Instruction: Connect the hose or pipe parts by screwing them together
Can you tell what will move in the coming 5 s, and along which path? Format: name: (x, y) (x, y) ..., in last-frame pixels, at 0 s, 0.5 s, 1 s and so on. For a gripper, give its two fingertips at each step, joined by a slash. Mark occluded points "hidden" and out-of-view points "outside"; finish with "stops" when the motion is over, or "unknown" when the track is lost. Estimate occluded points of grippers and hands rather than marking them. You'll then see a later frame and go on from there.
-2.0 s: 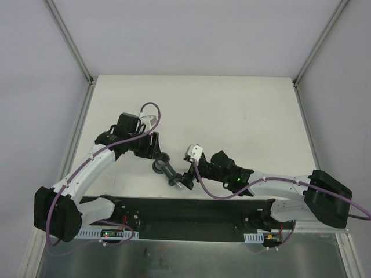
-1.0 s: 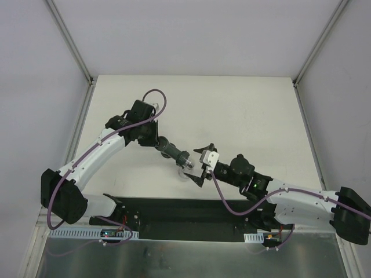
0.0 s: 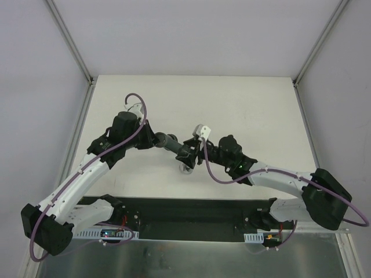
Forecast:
dark grey tee pipe fitting: (171, 144) (170, 138) (170, 143) (169, 144) (168, 144) (166, 142) (166, 142) (166, 143) (163, 140) (163, 141) (168, 143)
robot's left gripper: (158, 140)/(159, 140) (155, 133)/(156, 133) (154, 136)/(155, 136) (156, 140)/(158, 140) (155, 139)/(157, 139) (149, 136)/(150, 136) (150, 133)/(151, 133) (155, 138)/(156, 137) (148, 133)/(149, 133) (147, 135)/(148, 134) (152, 135)/(153, 135)
robot's right gripper: (177, 155)/(183, 143) (180, 139)/(187, 135) (188, 149)/(200, 128) (181, 166)/(185, 143) (175, 157)/(182, 144) (177, 144)/(184, 138) (176, 159)/(186, 137) (175, 156)/(179, 143) (169, 148)/(175, 139) (177, 139)/(184, 134) (176, 160)/(185, 137)

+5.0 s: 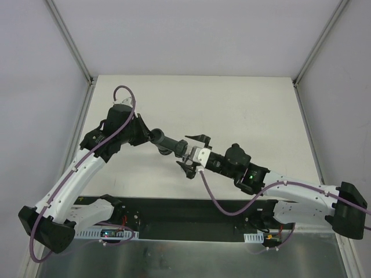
robot's right gripper: (177, 160)/(185, 137) (178, 153)/(183, 138) (178, 141)/(181, 138) (188, 139)/(200, 124) (181, 163)/(185, 140) (181, 159)/(183, 144) (177, 149)/(183, 139) (182, 142)/(192, 128) (176, 162)/(181, 141) (174, 154)/(180, 140) (176, 147)/(181, 139)

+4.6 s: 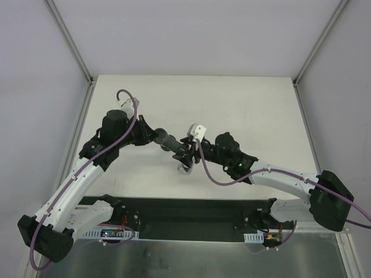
dark grey tee pipe fitting: (170, 142) (169, 140) (170, 142) (170, 143) (170, 142) (171, 142) (171, 143) (172, 145) (171, 145) (168, 150) (167, 151)
robot's left gripper: (156, 134)/(157, 134) (154, 132)/(155, 132) (156, 133)/(157, 133) (157, 137)/(158, 137) (156, 134)/(157, 134) (155, 132)/(156, 132) (157, 134)/(158, 133) (159, 136)/(160, 136) (157, 137)/(158, 137) (156, 141)/(157, 141) (155, 141)/(161, 139)
robot's right gripper: (174, 154)/(180, 141) (176, 146)/(184, 137) (175, 164)/(184, 141) (178, 157)/(182, 143) (177, 153)/(183, 140) (180, 152)/(189, 137) (180, 162)/(189, 141) (183, 159)/(190, 142) (184, 158)/(197, 142) (186, 158)/(199, 148) (183, 159)/(196, 151)

